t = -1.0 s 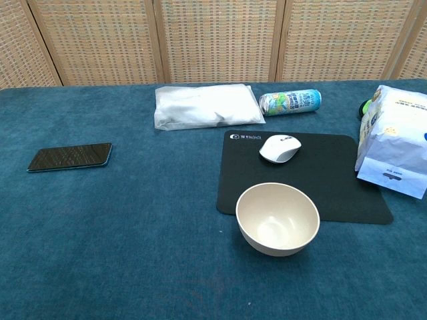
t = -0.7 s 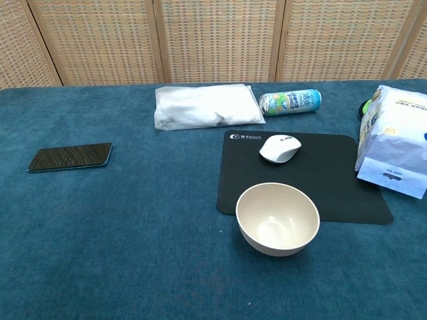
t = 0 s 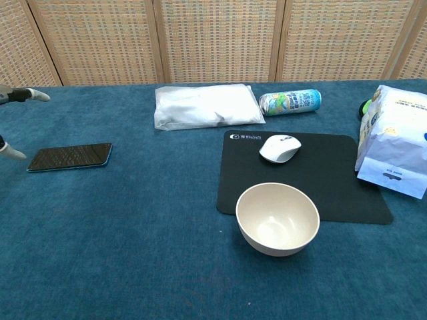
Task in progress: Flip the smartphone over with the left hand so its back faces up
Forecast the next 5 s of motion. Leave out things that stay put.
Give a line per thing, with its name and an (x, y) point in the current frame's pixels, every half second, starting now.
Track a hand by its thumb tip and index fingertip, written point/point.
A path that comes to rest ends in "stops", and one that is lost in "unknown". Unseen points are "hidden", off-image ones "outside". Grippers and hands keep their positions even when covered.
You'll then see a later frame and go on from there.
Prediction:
teal smartphone: (71, 157) (71, 157) (71, 157) (71, 157) (71, 157) (73, 155) (83, 150) (96, 148) (115, 146) (119, 141) (104, 141)
left robot hand: (25, 157)/(49, 99) (77, 170)/(99, 120) (91, 173)/(107, 135) (98, 171)/(112, 138) (100, 172)/(111, 142) (101, 169)/(111, 141) (107, 159)/(119, 130) (115, 152)/(128, 122) (129, 142)/(142, 112) (122, 129)/(136, 102) (91, 123)/(110, 98)

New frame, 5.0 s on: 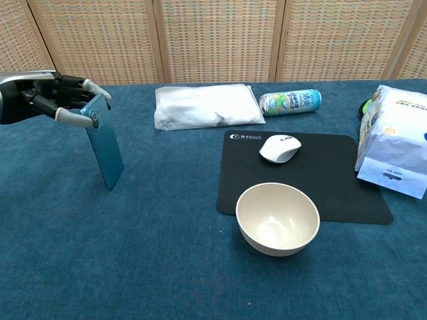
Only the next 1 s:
teal smartphone: (104, 141) (69, 172) (70, 175)
left robot hand: (91, 123)/(110, 98) (45, 129)/(67, 76) (1, 127)/(25, 62)

